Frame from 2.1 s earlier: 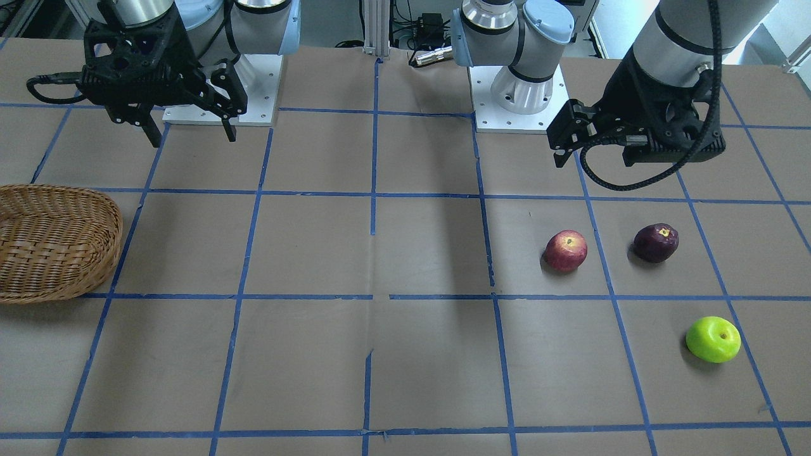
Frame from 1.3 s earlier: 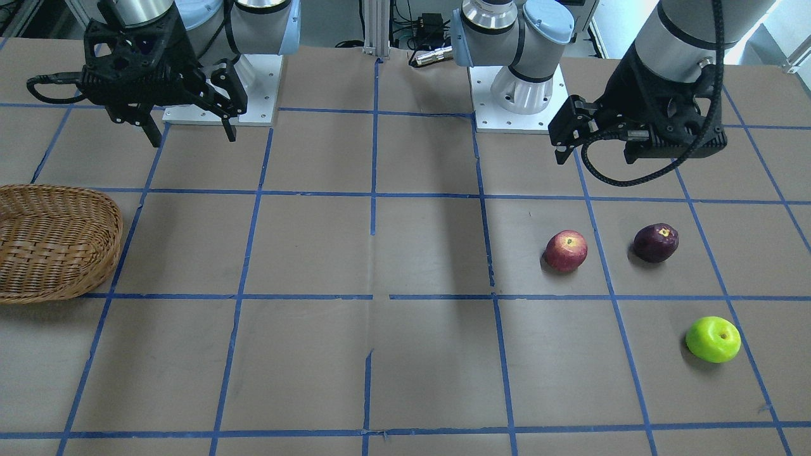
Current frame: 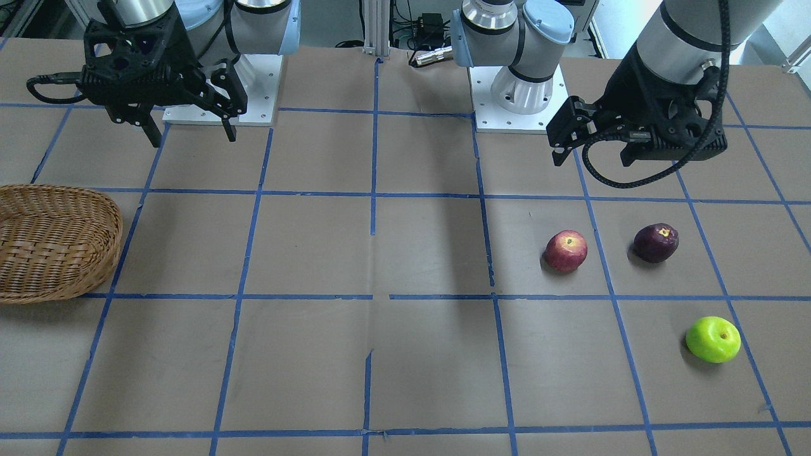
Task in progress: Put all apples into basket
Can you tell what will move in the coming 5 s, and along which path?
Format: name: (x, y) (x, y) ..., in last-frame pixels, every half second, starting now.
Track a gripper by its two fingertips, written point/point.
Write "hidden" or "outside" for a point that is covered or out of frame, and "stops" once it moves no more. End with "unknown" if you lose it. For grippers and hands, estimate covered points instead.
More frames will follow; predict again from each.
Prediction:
red apple: (565, 251) (565, 251) (565, 251) (565, 251) (565, 251) (565, 251) (565, 251) (561, 251) (553, 251) (500, 257) (415, 268)
robot's left gripper: (620, 162)/(558, 161) (622, 163)/(561, 163) (619, 217)/(563, 214) (619, 243)/(570, 239) (614, 250)/(567, 246) (603, 252)/(559, 250) (597, 250)/(554, 248) (591, 255)/(550, 253) (586, 257)/(554, 255) (521, 252)/(487, 250) (435, 265)/(399, 266)

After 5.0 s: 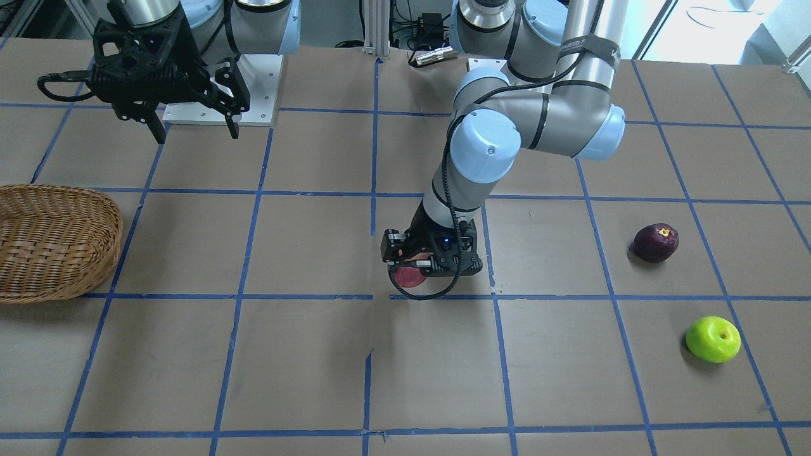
red apple: (408, 269) (392, 281) (375, 293) (371, 296) (371, 296) hidden hidden hidden hidden hidden hidden
dark purple apple: (655, 242) (655, 242) (655, 242) (655, 242) (655, 242) (655, 242) (655, 242) (656, 243) (657, 243) (654, 245) (561, 256)
robot's left gripper: (430, 267)/(394, 268) (395, 285)/(359, 287) (411, 287)/(363, 287) (491, 283)/(440, 278) (592, 265)/(542, 255) (653, 249)/(605, 237) (682, 244)/(639, 231) (681, 250)/(640, 238) (674, 253)/(634, 240) (672, 256)/(636, 245) (609, 277)/(570, 267)
robot's right gripper: (234, 136)/(167, 141) (235, 136)/(168, 141) (234, 136)/(167, 141) (252, 154)/(186, 160) (330, 221)/(272, 224) (374, 265)/(322, 267) (386, 302)/(338, 305) (390, 306)/(344, 309) (405, 296)/(360, 301) (396, 292)/(357, 296) (335, 291)/(292, 293)

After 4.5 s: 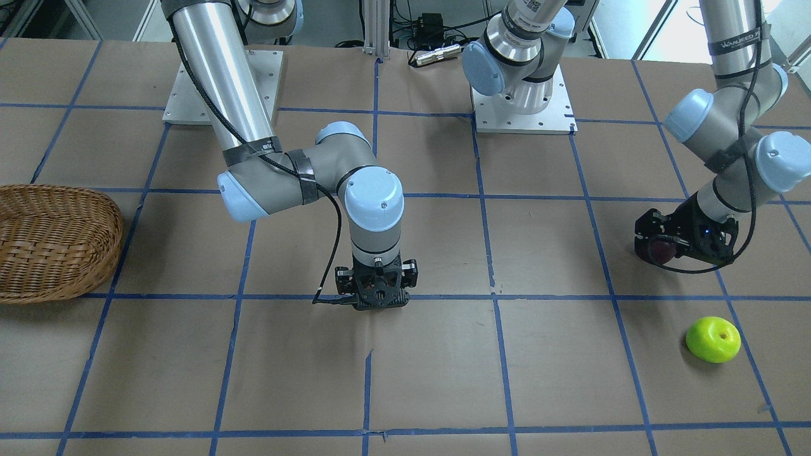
red apple: hidden hidden hidden (53, 252) hidden (0, 272) stops
dark purple apple: (658, 244) (564, 256) (470, 268) (409, 283) (385, 304) (384, 323) (386, 332) (388, 336) (389, 340) stops
robot's left gripper: (671, 256)/(635, 245) (612, 277)/(574, 267) (496, 275)/(457, 272) (417, 282)/(377, 279) (403, 295)/(357, 291) (437, 303)/(388, 298) (564, 306)/(512, 292) (709, 308)/(657, 290) (756, 336)/(702, 317) (743, 345)/(694, 326) (743, 343)/(696, 323)
robot's right gripper: (397, 292)/(357, 295) (340, 291)/(298, 293) (172, 274)/(126, 275) (43, 253)/outside outside outside (64, 244)/(4, 260) (217, 264)/(162, 269) (348, 297)/(297, 295) (398, 328)/(347, 324) (410, 330)/(362, 328)

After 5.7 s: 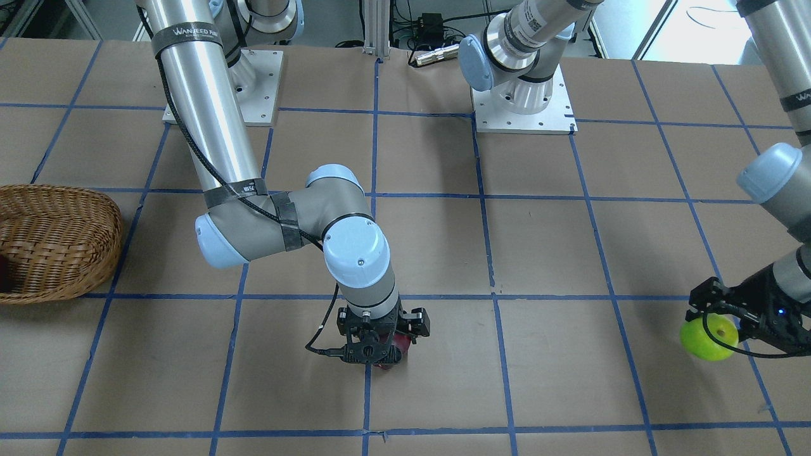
dark purple apple: (388, 343) (308, 321) (229, 298) (155, 277) (106, 260) (56, 244) (14, 229) (21, 222) (29, 216) (36, 216) (39, 217)
green apple: (708, 337) (611, 315) (513, 293) (431, 275) (412, 278) (394, 281) (378, 284) stops
robot's left gripper: (728, 339)/(687, 319) (648, 287)/(612, 269) (538, 258)/(502, 245) (439, 270)/(401, 264) (402, 276)/(364, 275) (402, 275)/(357, 274) (439, 265)/(390, 263) (514, 200)/(456, 196) (545, 168)/(485, 166) (549, 159)/(491, 157) (546, 152)/(490, 152)
robot's right gripper: (413, 337)/(367, 336) (406, 337)/(363, 335) (326, 306)/(280, 300) (172, 267)/(123, 262) (69, 244)/(20, 246) (47, 236)/outside (48, 208)/outside (111, 232)/(55, 239) (266, 269)/(214, 267) (377, 297)/(329, 282) (398, 293)/(351, 284)

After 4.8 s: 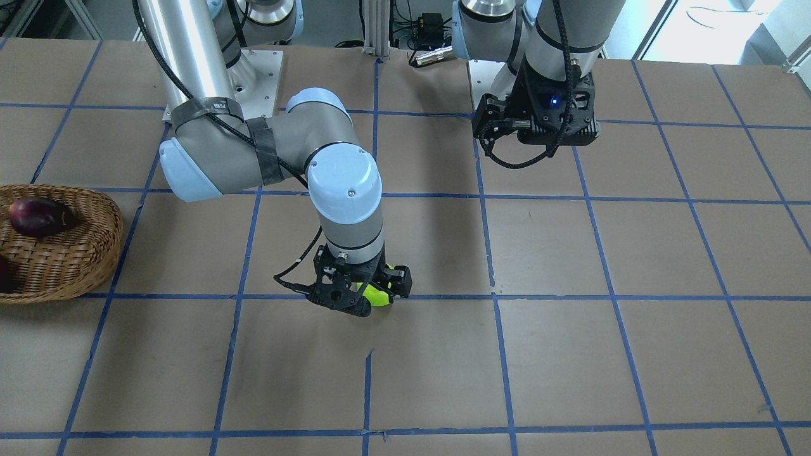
green apple: (378, 284) (378, 284) (378, 284) (378, 284) (368, 283) (246, 278) (187, 270) (131, 263) (75, 256) (40, 259) (32, 258)
robot's right gripper: (390, 295)/(343, 282) (402, 289)/(354, 284) (403, 285)/(357, 285) (401, 285)/(357, 286) (395, 289)/(354, 289) (283, 279)/(234, 279) (114, 254)/(60, 260) (64, 235)/(15, 241) (70, 234)/(17, 242) (53, 219)/outside (54, 169)/outside

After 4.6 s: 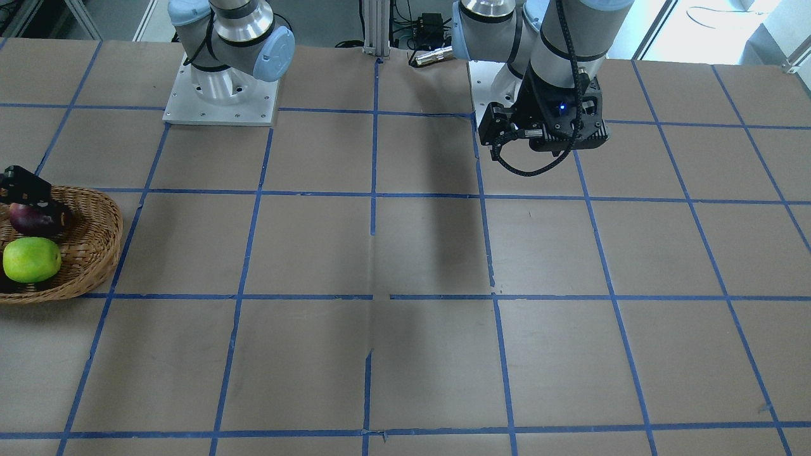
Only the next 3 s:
robot's right gripper: (50, 211)/outside (76, 157)/(3, 156) (211, 130)/(139, 126) (241, 117)/(175, 117) (238, 121)/(174, 122) (207, 131)/(141, 129) (206, 143)/(140, 140)

